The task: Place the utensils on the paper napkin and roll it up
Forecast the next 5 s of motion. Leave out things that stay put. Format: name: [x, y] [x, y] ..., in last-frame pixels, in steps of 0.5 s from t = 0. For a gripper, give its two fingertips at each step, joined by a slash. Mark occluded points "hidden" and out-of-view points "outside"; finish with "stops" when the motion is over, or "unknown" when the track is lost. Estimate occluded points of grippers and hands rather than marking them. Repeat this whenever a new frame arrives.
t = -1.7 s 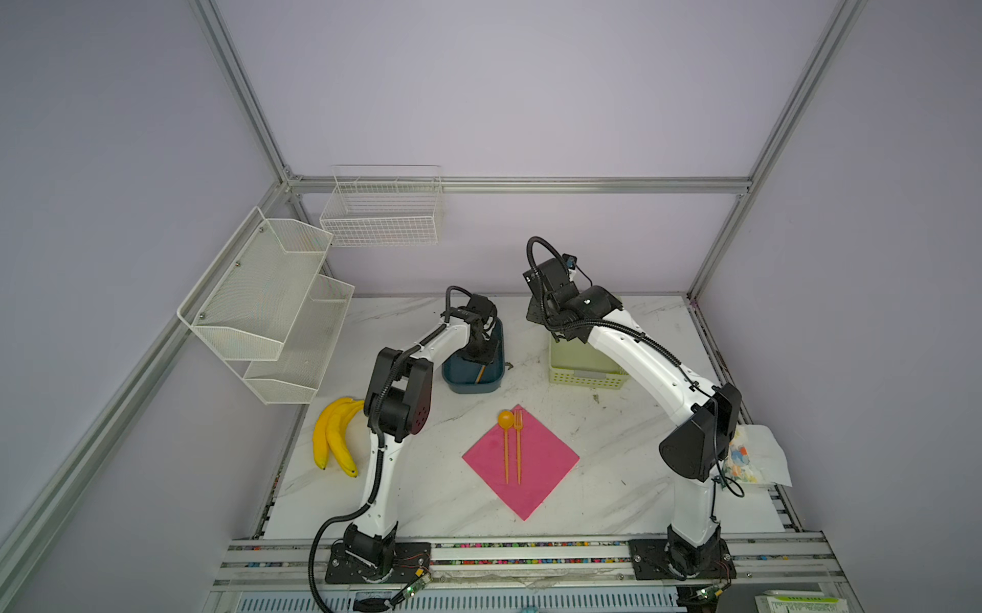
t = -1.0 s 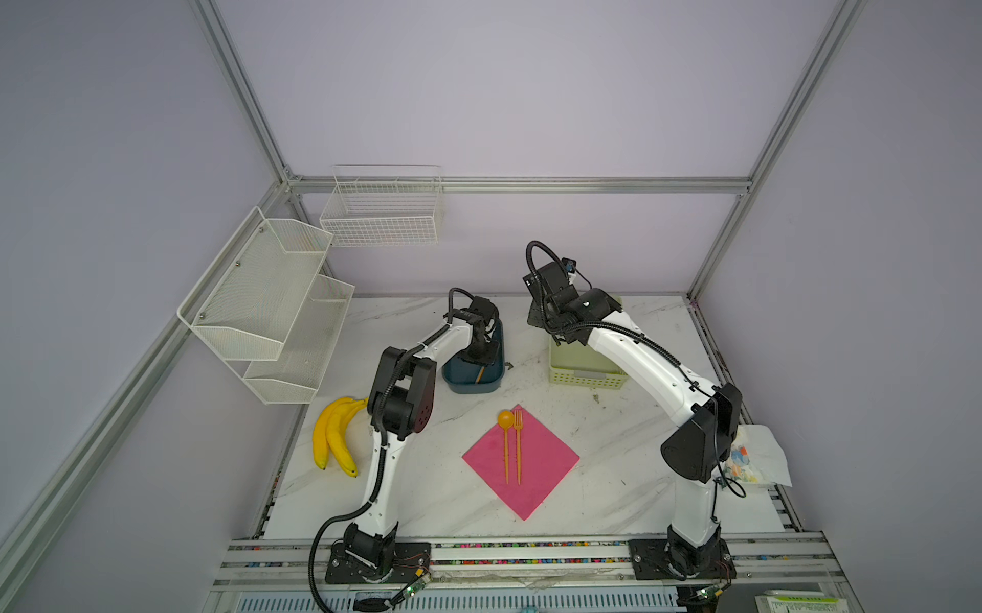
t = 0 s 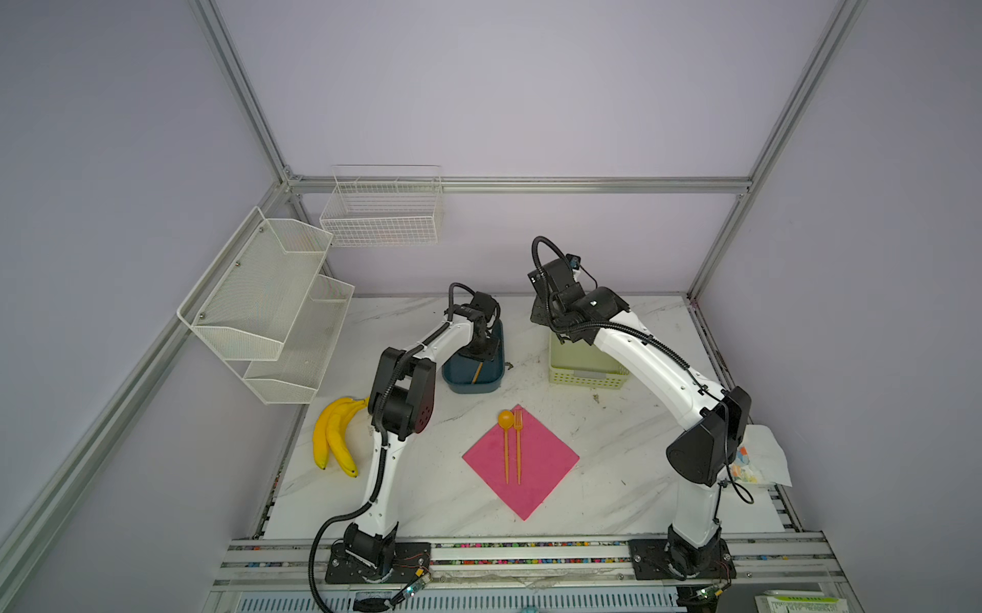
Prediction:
orange plastic knife: [483, 357] [483, 357] [483, 357] [483, 357] [483, 357] [481, 357] [477, 356] [479, 363] [485, 375] [497, 395] [515, 419]
robot's left gripper: [484, 356]/[485, 356] [479, 355]/[487, 357] [482, 360]/[490, 362] [481, 363]/[488, 365] [481, 365]/[485, 366] [480, 364]/[481, 364] [477, 355]/[478, 355] [475, 345]/[476, 345] [476, 361]/[477, 361] [499, 389]/[500, 389] [516, 411]/[517, 411]
robot's right gripper: [546, 306]/[558, 309] [550, 303]/[562, 306] [551, 303]/[562, 306] [551, 304]/[562, 307] [550, 306]/[562, 309] [552, 305]/[564, 308] [560, 304]/[572, 307] [575, 306]/[587, 310] [605, 314]/[617, 318] [621, 322]/[633, 324] [621, 325]/[633, 327]

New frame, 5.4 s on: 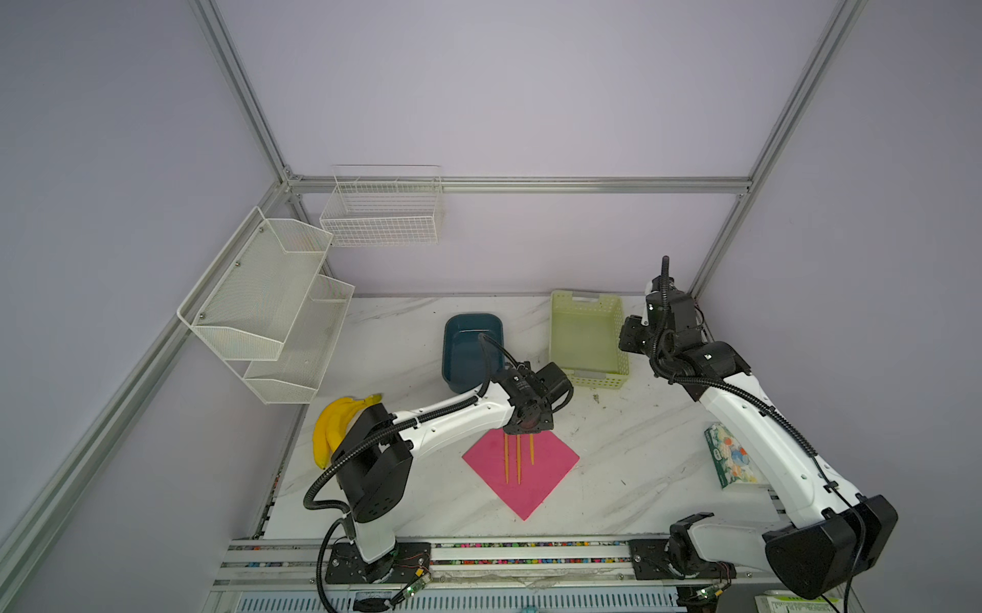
orange plastic knife: [531, 429] [532, 444] stops
robot's left gripper: [531, 422]/[532, 422] [533, 439]/[536, 439] [532, 446]/[536, 446] [526, 449]/[535, 449] [524, 437]/[535, 437] [487, 408]/[499, 408] [460, 405]/[472, 406] [458, 390]/[470, 395] [437, 373]/[451, 375] stops
robot's right gripper: [627, 324]/[639, 326] [629, 328]/[642, 330] [628, 328]/[641, 330] [628, 329]/[641, 331] [607, 339]/[620, 340] [563, 389]/[575, 390] [536, 422]/[547, 422] [532, 434]/[543, 434] [530, 446]/[538, 446] stops

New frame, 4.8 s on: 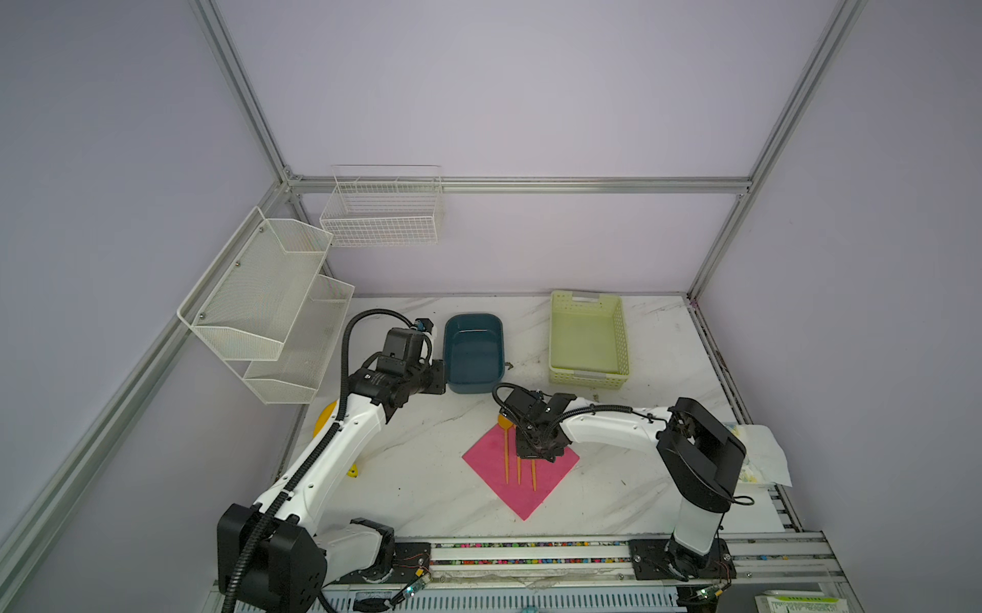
robot's right gripper: [530, 450]/[535, 450] [529, 450]/[534, 450] [530, 450]/[534, 450] [525, 443]/[528, 443] [527, 445]/[531, 445] [529, 445]/[532, 445] [529, 446]/[533, 446] [527, 444]/[537, 444] [526, 431]/[536, 430] [518, 449]/[523, 441] [521, 505]/[521, 487]

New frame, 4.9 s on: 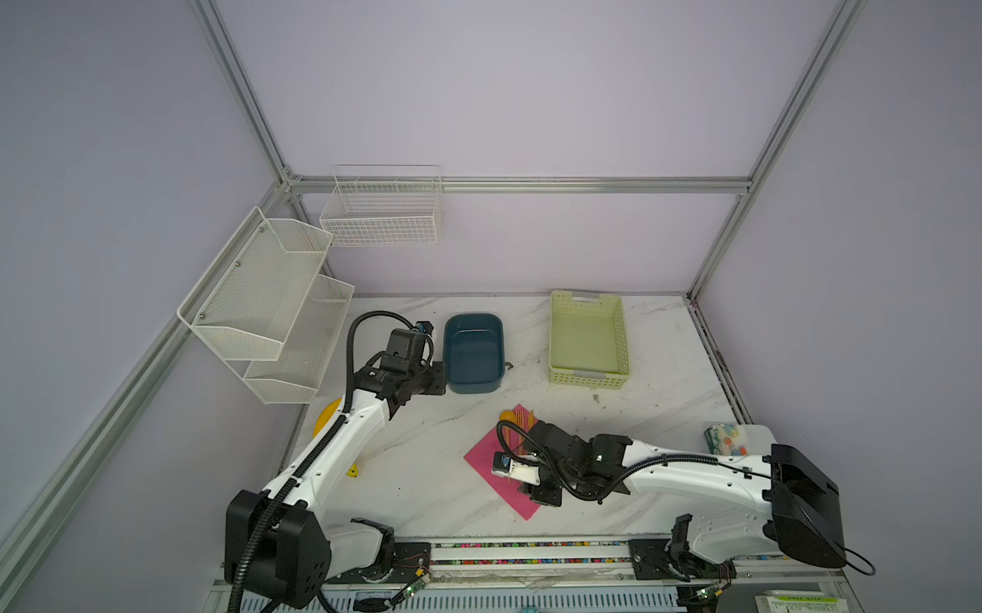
robot's left gripper: [432, 374]/[446, 375] [430, 374]/[444, 374] [429, 374]/[443, 375] [429, 374]/[443, 375] [430, 374]/[445, 375] [459, 408]/[469, 407] [482, 449]/[485, 449] [499, 474]/[499, 473] [498, 482]/[499, 482] stops
robot's right gripper: [520, 492]/[521, 476] [526, 528]/[523, 500] [526, 517]/[525, 488] [524, 508]/[524, 490] [522, 505]/[522, 504] [521, 495]/[521, 494] [521, 489]/[521, 488] [521, 486]/[521, 485] [523, 480]/[523, 478] [522, 471]/[523, 469] [523, 468]/[523, 467]

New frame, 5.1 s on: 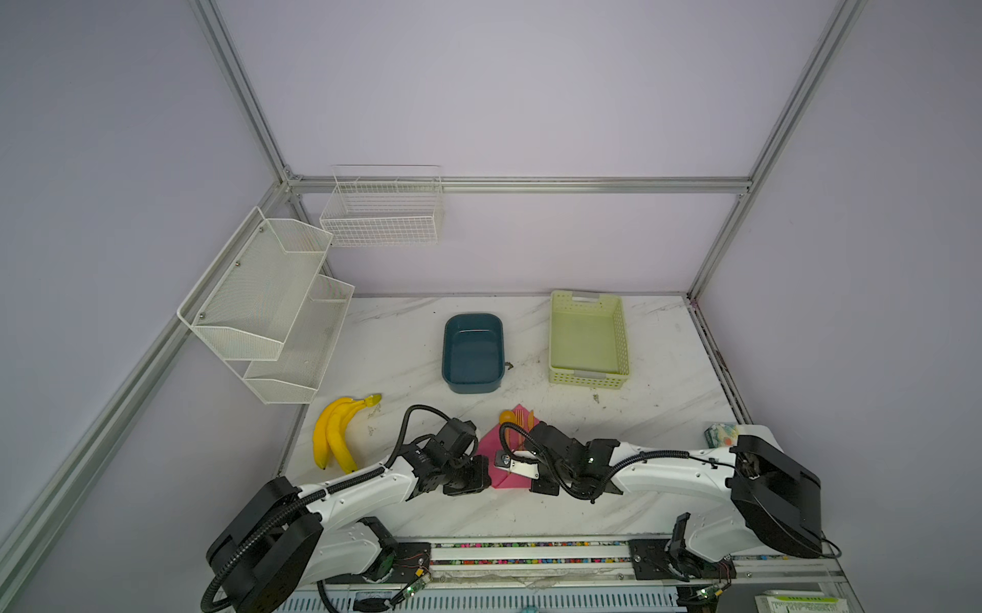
robot's right gripper: [523, 468]/[523, 467] [523, 467]/[523, 466] [523, 467]/[523, 466] [523, 465]/[523, 464] [519, 459]/[520, 458] [522, 458]/[522, 457] [521, 458]/[521, 457] [520, 458]/[520, 457] [521, 457]/[521, 456] [521, 458]/[522, 452] [513, 434]/[522, 423]

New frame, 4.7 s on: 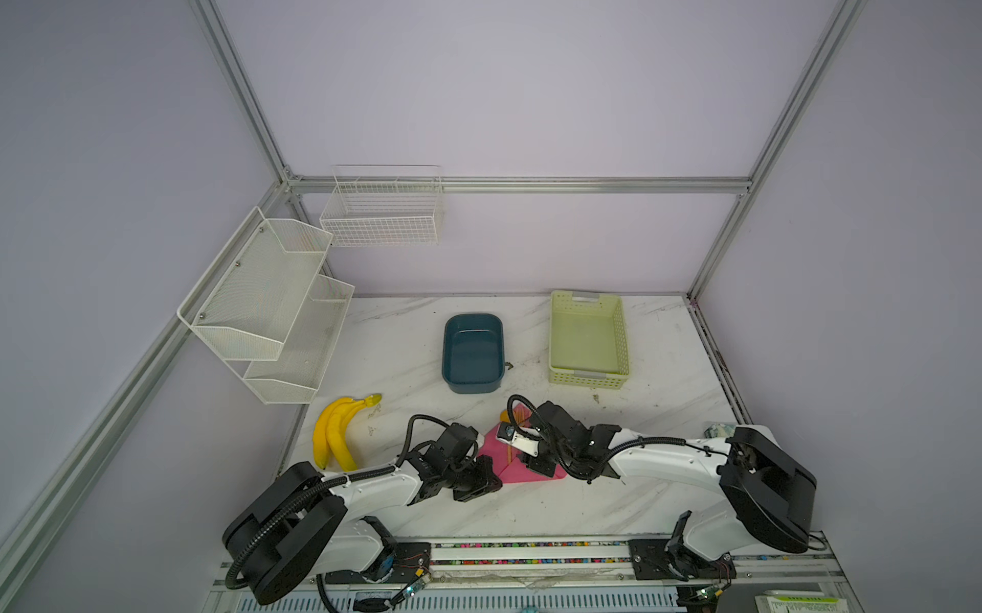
robot's right gripper: [518, 456]/[522, 440] [528, 442]/[532, 440] [537, 473]/[540, 474] stops

